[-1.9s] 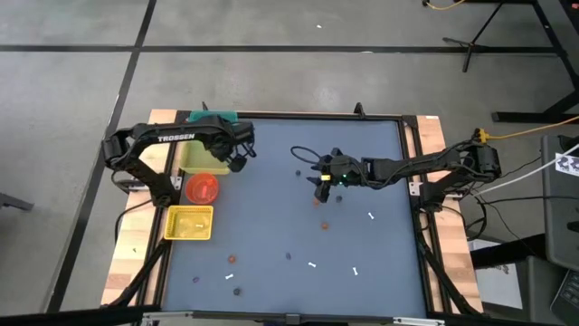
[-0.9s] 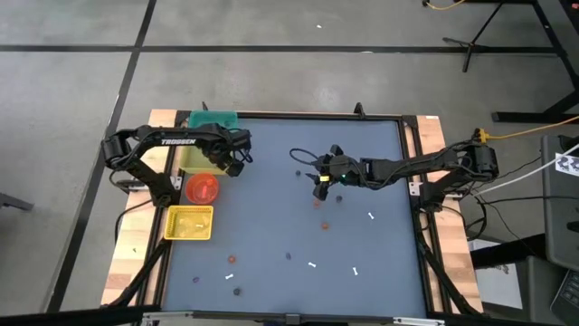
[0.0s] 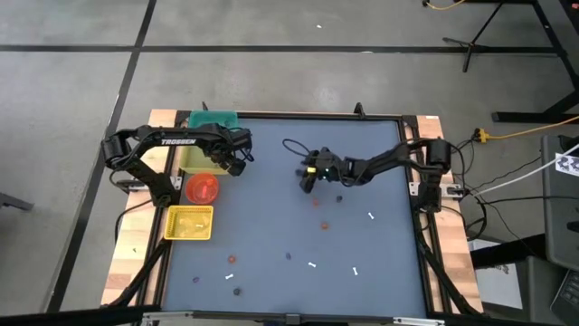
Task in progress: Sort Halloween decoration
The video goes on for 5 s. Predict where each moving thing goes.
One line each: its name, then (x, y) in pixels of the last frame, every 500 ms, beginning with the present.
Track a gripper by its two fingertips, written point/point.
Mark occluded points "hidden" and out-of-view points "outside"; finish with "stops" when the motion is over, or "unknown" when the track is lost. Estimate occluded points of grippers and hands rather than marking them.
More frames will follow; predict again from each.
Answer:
small black spider decoration: (298, 173) (298, 173) (298, 173) (297, 172) (297, 172) (297, 171) (295, 177) (293, 182) stops
robot's left gripper: (219, 157)/(226, 162) (219, 157)/(226, 162) (220, 157)/(226, 162) (220, 157)/(226, 162) (220, 157)/(226, 162) (220, 157)/(226, 162) (231, 152)/(237, 158) (277, 165)/(279, 174) (285, 181)/(286, 191) (291, 181)/(293, 191) (294, 180)/(294, 190)
robot's right gripper: (296, 172)/(301, 164) (295, 171)/(301, 163) (295, 171)/(301, 164) (295, 174)/(300, 167) (295, 174)/(300, 167) (297, 172)/(299, 169) (295, 174)/(297, 172) (293, 184)/(293, 182) (294, 188)/(293, 187) (290, 187)/(289, 186) (290, 184)/(288, 183)

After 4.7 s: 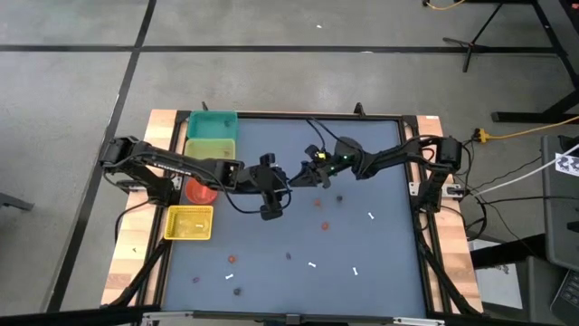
robot's left gripper: (292, 181)/(293, 191) (294, 180)/(294, 190) (295, 176)/(296, 186) (295, 176)/(296, 186) (298, 176)/(298, 185) (297, 178)/(297, 184) (297, 178)/(297, 182) (297, 178)/(297, 182) (295, 175)/(296, 179) (262, 153)/(263, 157) (227, 136)/(229, 139)

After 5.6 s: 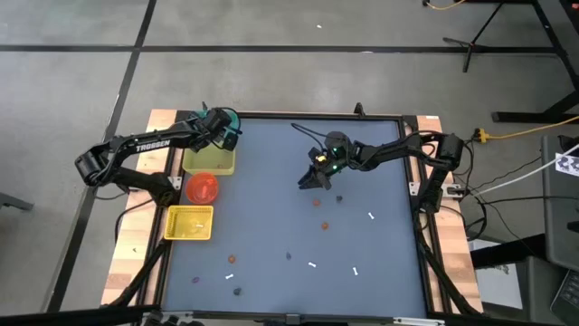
robot's right gripper: (299, 188)/(298, 184) (299, 188)/(298, 184) (299, 188)/(298, 184) (301, 190)/(300, 186) (316, 201)/(312, 197) (347, 215)/(350, 207) (368, 217)/(375, 209) (370, 219)/(376, 211) (370, 220)/(376, 213) stops

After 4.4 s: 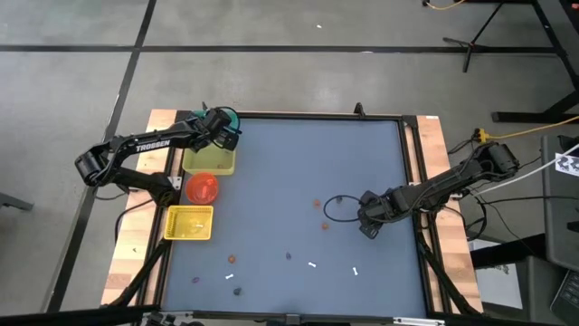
robot's left gripper: (214, 125)/(224, 130) (214, 125)/(224, 130) (214, 125)/(224, 130) (214, 125)/(224, 130) (214, 125)/(224, 130) (217, 125)/(227, 130) (259, 139)/(264, 148) (288, 172)/(289, 184) (304, 183)/(306, 195) (314, 175)/(317, 187) (313, 175)/(317, 186)
robot's right gripper: (371, 219)/(374, 215) (371, 218)/(373, 215) (371, 218)/(373, 215) (372, 219)/(374, 216) (372, 218)/(373, 216) (371, 219)/(372, 218) (346, 212)/(347, 210) (323, 196)/(323, 194) (316, 190)/(317, 188) (316, 187)/(316, 185) (314, 182)/(314, 181)

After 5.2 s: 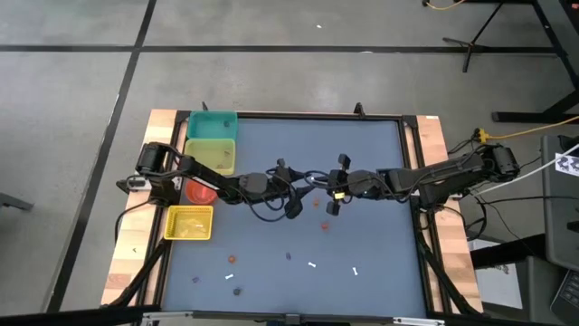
robot's left gripper: (313, 175)/(317, 185) (313, 176)/(316, 183) (313, 174)/(316, 181) (313, 174)/(316, 181) (314, 175)/(316, 180) (314, 176)/(315, 178) (315, 177)/(315, 178) (315, 177)/(315, 178) (315, 178)/(315, 178) (314, 177)/(314, 178) (303, 187)/(303, 188)
robot's right gripper: (314, 182)/(314, 181) (314, 181)/(315, 180) (314, 181)/(314, 179) (313, 182)/(313, 180) (313, 182)/(313, 180) (313, 182)/(313, 180) (313, 182)/(313, 180) (313, 182)/(313, 180) (312, 184)/(314, 178) (316, 189)/(319, 178) (322, 197)/(324, 186)

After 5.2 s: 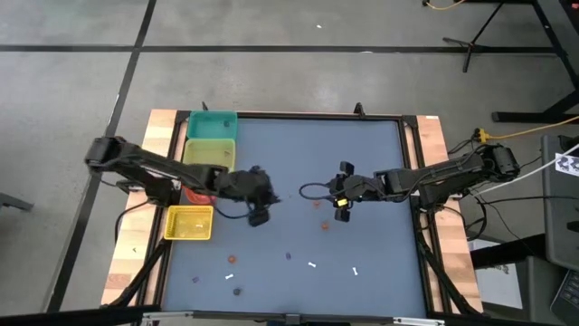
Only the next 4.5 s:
robot's left gripper: (281, 200)/(281, 200) (212, 222)/(213, 223) (194, 221)/(196, 223) (194, 217)/(200, 224) (216, 224)/(222, 232) (240, 249)/(241, 258) (232, 258)/(231, 268) stops

